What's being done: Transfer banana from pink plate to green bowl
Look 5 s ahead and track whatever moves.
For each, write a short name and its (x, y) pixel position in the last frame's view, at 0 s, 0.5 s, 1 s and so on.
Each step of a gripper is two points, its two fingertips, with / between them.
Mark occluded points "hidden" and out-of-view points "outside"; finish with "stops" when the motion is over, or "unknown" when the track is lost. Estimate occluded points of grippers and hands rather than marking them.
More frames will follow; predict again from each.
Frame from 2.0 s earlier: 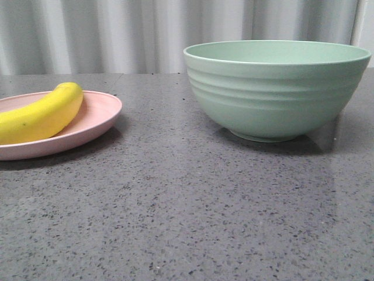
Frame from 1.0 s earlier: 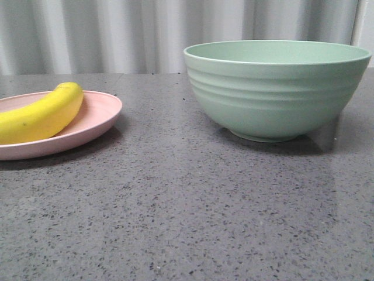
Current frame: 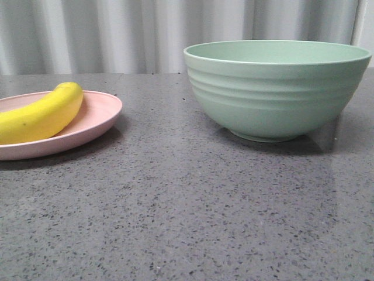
yellow banana: (36, 117) (36, 117) (36, 117) (36, 117) (36, 117) (36, 117) (36, 117) (36, 117) (36, 117) (32, 111) (57, 53)
left gripper: outside outside outside outside outside outside outside (47, 124)/(22, 108) (44, 135)/(24, 118) (37, 132)/(21, 115) (74, 72)/(56, 61)

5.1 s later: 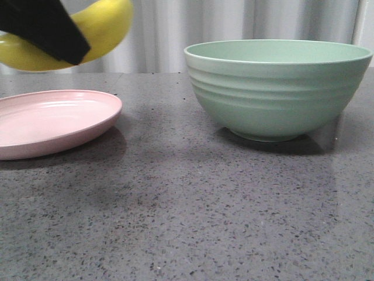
yellow banana: (63, 39) (118, 46) (120, 47) (131, 67) (189, 53) (256, 26) (258, 65) (266, 70) stops
left gripper: (83, 58)/(65, 48) (146, 68)/(125, 57) (149, 70)/(128, 59) (144, 58)/(118, 51) outside outside outside outside outside outside outside
right gripper: outside (310, 4)/(275, 0) (233, 24)/(184, 2) (215, 26)/(169, 3) outside outside (321, 8)/(278, 0) outside outside outside outside

